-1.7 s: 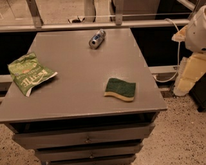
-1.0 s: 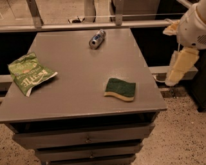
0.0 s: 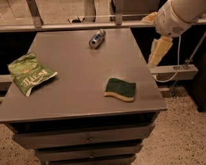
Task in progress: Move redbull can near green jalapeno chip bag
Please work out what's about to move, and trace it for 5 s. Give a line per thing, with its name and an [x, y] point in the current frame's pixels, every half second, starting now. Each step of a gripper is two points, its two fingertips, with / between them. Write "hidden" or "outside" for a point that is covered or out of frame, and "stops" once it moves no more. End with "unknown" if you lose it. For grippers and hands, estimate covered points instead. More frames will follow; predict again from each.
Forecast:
robot gripper with yellow fingers: [141, 21]/[150, 67] [127, 18]/[140, 62] [111, 17]/[127, 57] [99, 16]/[118, 52] [94, 18]/[116, 49] [89, 20]/[114, 46] [86, 25]/[112, 47] [87, 32]/[110, 49] [90, 37]/[105, 48] [91, 39]/[103, 46] [89, 38]/[101, 46]

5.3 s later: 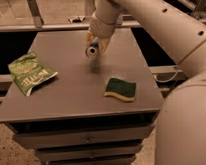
blue and silver Red Bull can: [94, 48] [91, 57] [90, 58] [79, 57] [68, 57] [66, 61] [65, 65] stops
robot gripper with yellow fingers: [87, 47]/[101, 56] [82, 56]/[97, 66] [81, 57]/[96, 67] [69, 56]/[84, 66] [57, 55]/[73, 66] [57, 59]/[72, 69] [57, 63]/[71, 73] [54, 63]/[72, 73] [48, 56]/[75, 73] [44, 51]/[79, 74] [44, 50]/[79, 74]

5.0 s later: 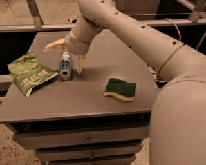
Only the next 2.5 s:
robot gripper with yellow fingers: [44, 50]/[79, 74] [45, 52]/[80, 74] [47, 54]/[80, 74] [53, 50]/[88, 73] [70, 37]/[106, 72] [83, 30]/[116, 71]

